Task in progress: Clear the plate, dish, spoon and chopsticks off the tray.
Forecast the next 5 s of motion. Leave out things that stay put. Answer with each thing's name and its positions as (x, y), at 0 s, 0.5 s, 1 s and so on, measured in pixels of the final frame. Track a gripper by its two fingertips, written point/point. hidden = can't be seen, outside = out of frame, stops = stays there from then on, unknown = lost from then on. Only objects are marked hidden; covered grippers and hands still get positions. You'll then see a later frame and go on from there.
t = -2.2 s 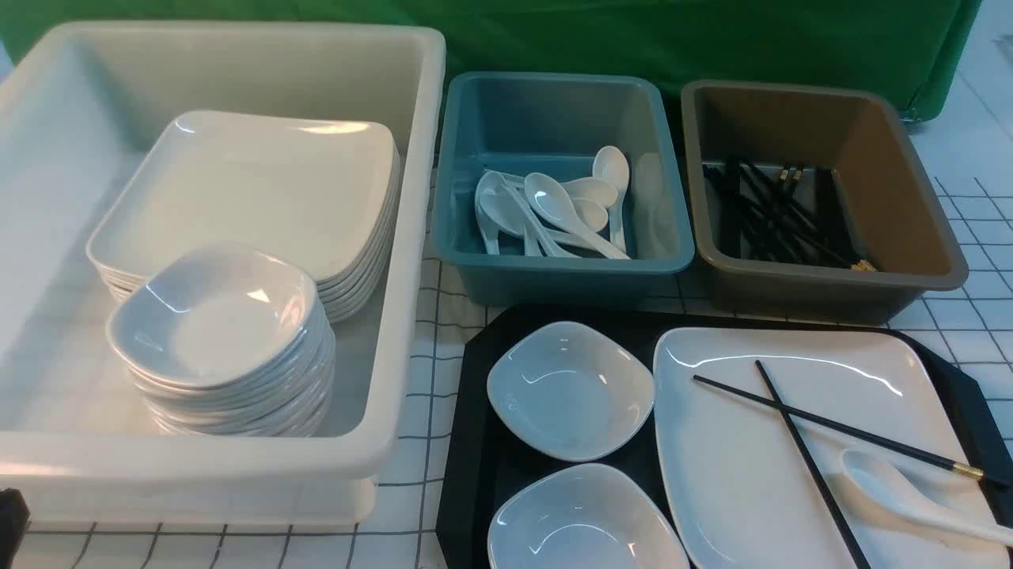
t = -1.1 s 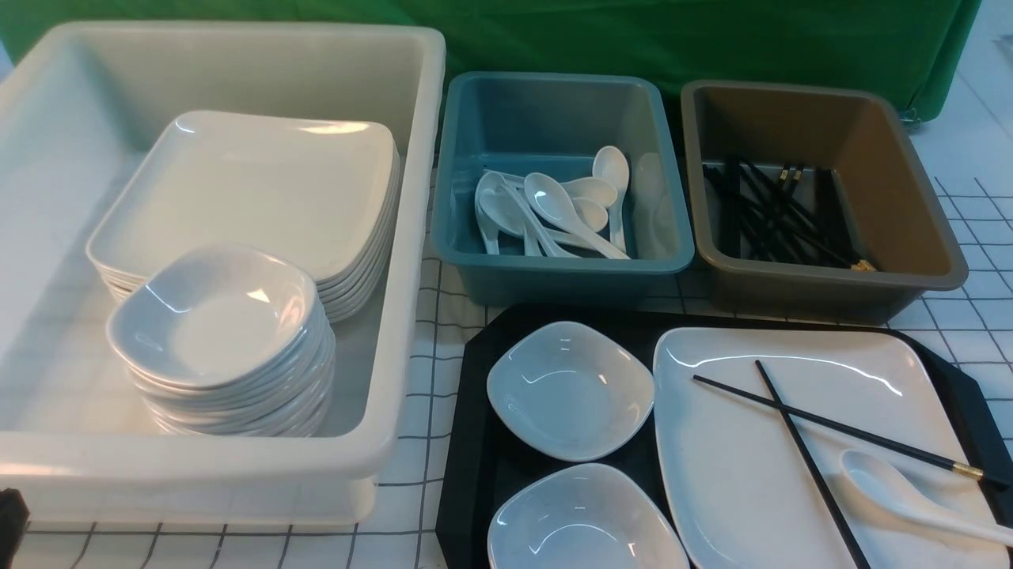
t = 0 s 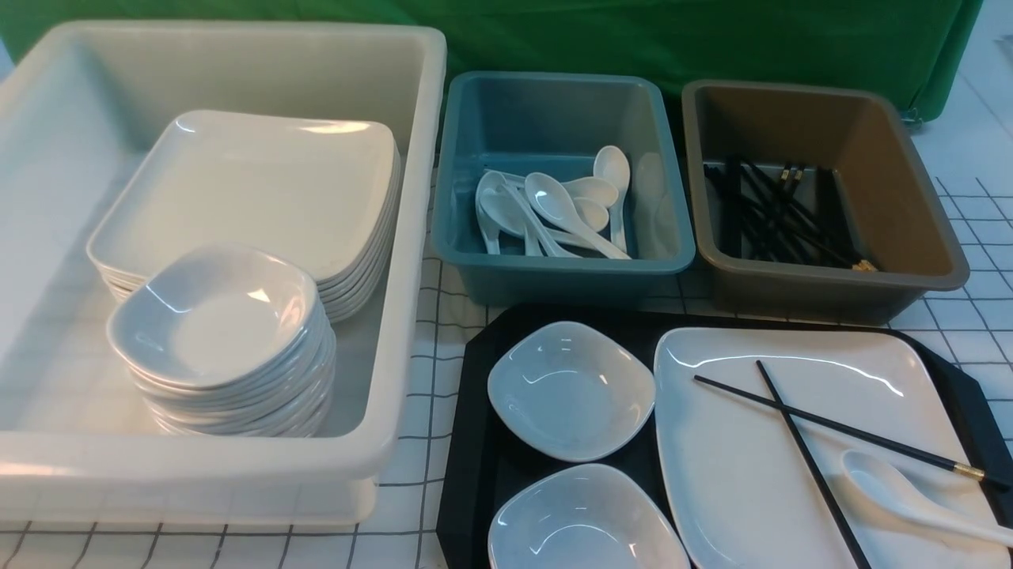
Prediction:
white soup spoon: (918, 499) (918, 499) (918, 499) (918, 499) (919, 499) (927, 509) (861, 418) (742, 257) (624, 95) (571, 207) (557, 204)
robot's left gripper: outside (167, 334)/(171, 334) (447, 441)/(447, 441) (571, 515)/(571, 515) (574, 488)/(575, 488) (582, 463)/(584, 464) (594, 359)/(595, 359) (409, 131)/(411, 131) (426, 231)/(427, 231) (456, 298)/(458, 298) (609, 498)/(611, 499)
robot's right gripper: outside outside (997, 488)/(1005, 484) (923, 514)/(963, 483) (918, 539)/(954, 506) (933, 543)/(949, 526) (867, 520)/(883, 508) (706, 119)/(726, 113) (597, 106)/(626, 103) (705, 161)/(713, 157) (819, 373)/(860, 342)

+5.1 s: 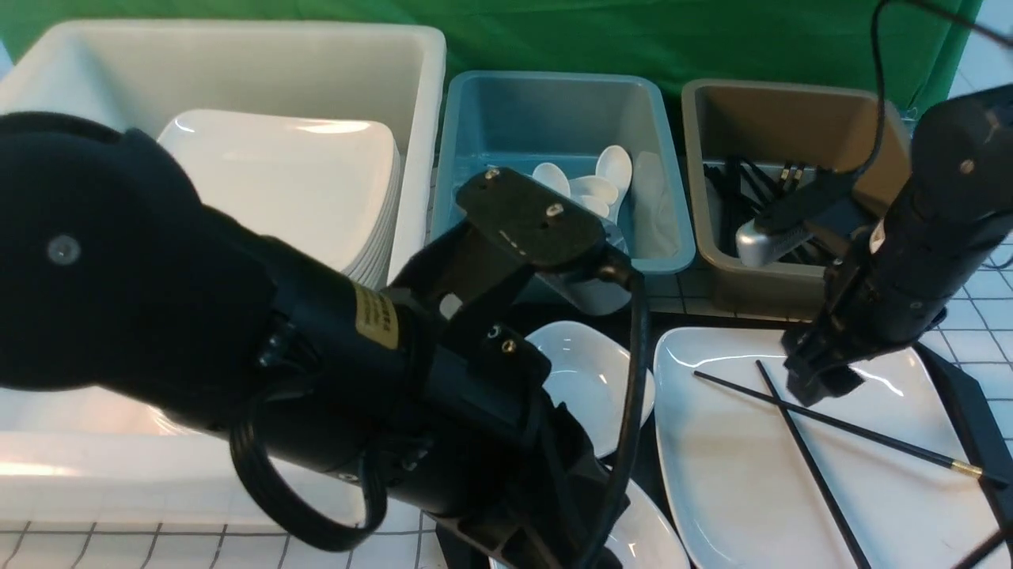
black chopstick: (852, 428) (847, 420) (843, 413) (839, 405) (844, 228) (844, 99) (822, 158) (799, 217) stops
black chopstick: (815, 473) (832, 461) (848, 449) (864, 438) (852, 258) (837, 123) (813, 169) (788, 215) stops
robot's left gripper: (612, 501)/(613, 503) (601, 490)/(603, 492) (601, 492)/(602, 493) (627, 420)/(629, 421) (674, 157)/(676, 157) (678, 196)/(680, 197) (646, 346)/(648, 347) (586, 513)/(590, 517) (544, 467)/(574, 510) (539, 486)/(570, 534) (559, 519)/(573, 536)
robot's right gripper: (803, 390)/(855, 350) (781, 444)/(829, 411) (823, 462)/(827, 459) (784, 371)/(788, 369) (830, 89)/(835, 89) (836, 58)/(842, 59) (832, 126)/(844, 128) (954, 198)/(956, 197) (978, 523)/(979, 522) (992, 511)/(993, 510) (989, 489)/(992, 486)

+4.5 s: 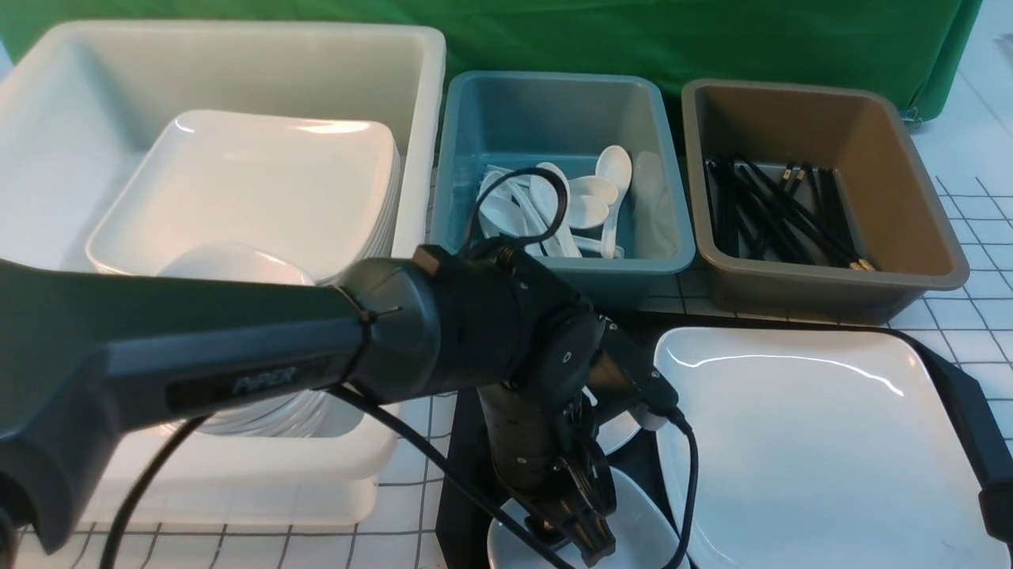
small white dish: (587, 537) (600, 552) (450, 397) (299, 243) (198, 204) (205, 290) (217, 311) stops
small white dish: (570, 390) (570, 398) (569, 400) (569, 401) (568, 401) (568, 401) (568, 401) (568, 401) (568, 401) (546, 392) (367, 201)
robot's left gripper: (539, 486)/(570, 534) (559, 519)/(573, 536) (600, 463)/(602, 466) (488, 196)/(491, 196) (94, 191)/(97, 190) (90, 290)/(129, 272) (239, 185)/(249, 186) (613, 418)/(642, 461) (587, 440)/(618, 507) (598, 453)/(603, 463) (569, 204)/(572, 207)
robot's right gripper: (992, 511)/(993, 510) (989, 489)/(992, 486) (987, 480)/(990, 478) (958, 404)/(959, 403) (717, 307)/(717, 306) (587, 315)/(588, 314) (737, 317)/(737, 316) (965, 394)/(966, 393) outside outside (910, 321)/(911, 320)

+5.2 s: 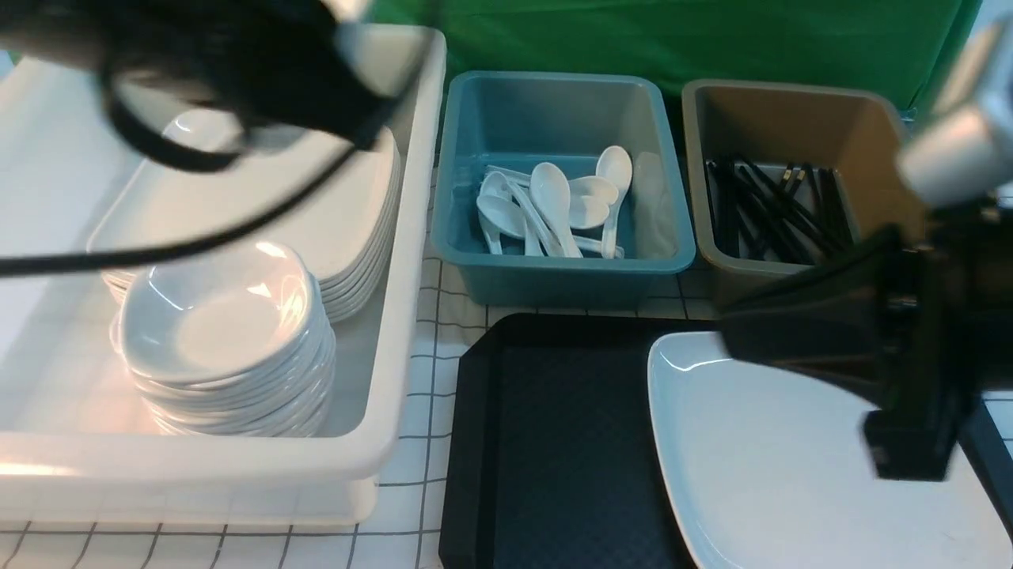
small white dish: (253, 76) (190, 277) (210, 301) (207, 305) (207, 305) (207, 305) hidden (207, 305) stops
white square plate: (825, 458) (825, 458) (825, 458) (825, 458) (825, 458) (825, 459) (826, 461) (798, 460) (715, 380) (438, 157) (243, 42)
robot's left gripper: (330, 71)/(334, 74) (247, 262)/(251, 264) (256, 216)/(323, 238) (622, 288)/(624, 289) (655, 315)/(683, 324) (638, 338)/(688, 353) (661, 364)/(689, 371) (665, 374)/(675, 376) (656, 235)/(659, 236) outside outside
robot's right gripper: (738, 329)/(739, 328) (500, 298)/(501, 296) (587, 265)/(589, 262) outside outside outside outside outside outside (964, 184)/(966, 182) (720, 172)/(722, 169)

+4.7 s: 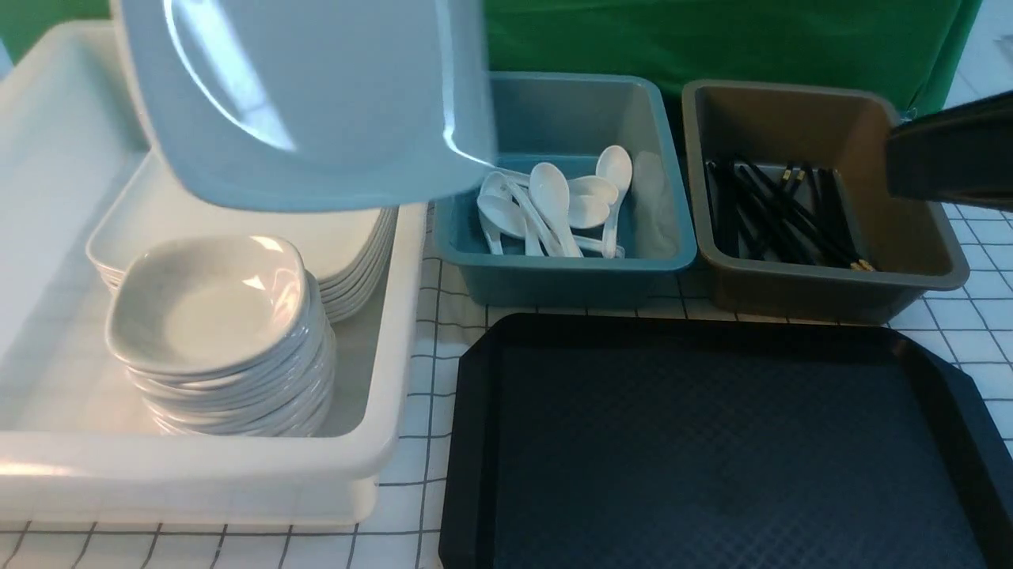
white square plate: (309, 55) (199, 33) (163, 68) (177, 142) (201, 168) (222, 187) (241, 196) stops
robot's left gripper: outside outside outside (1, 118)/(3, 114) (43, 161)/(48, 155) (63, 237)/(102, 210) (121, 155)/(127, 152) (348, 144)/(348, 144) (229, 400)/(229, 400) (182, 368)/(184, 368) (176, 361)/(178, 362)
robot's right gripper: (897, 160)/(899, 158) (615, 154)/(618, 152) (543, 127)/(546, 124) (535, 105)/(538, 102) (536, 110)/(539, 108) (542, 126)/(544, 123) (549, 66)/(552, 63) outside outside outside outside

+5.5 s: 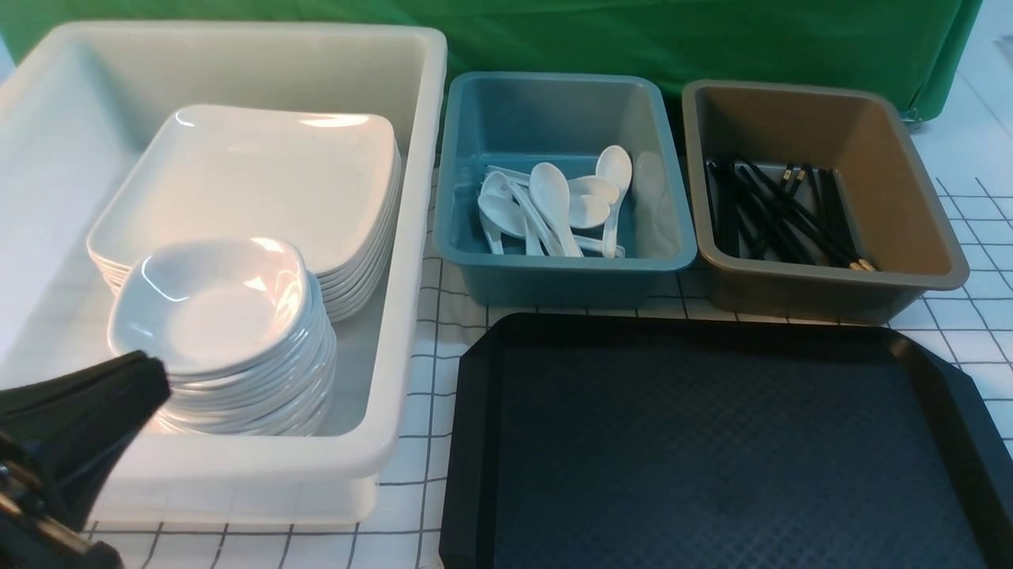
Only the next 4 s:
robot's left gripper: (159, 371)/(161, 372) (23, 479)/(25, 479) (38, 506)/(40, 506) stops

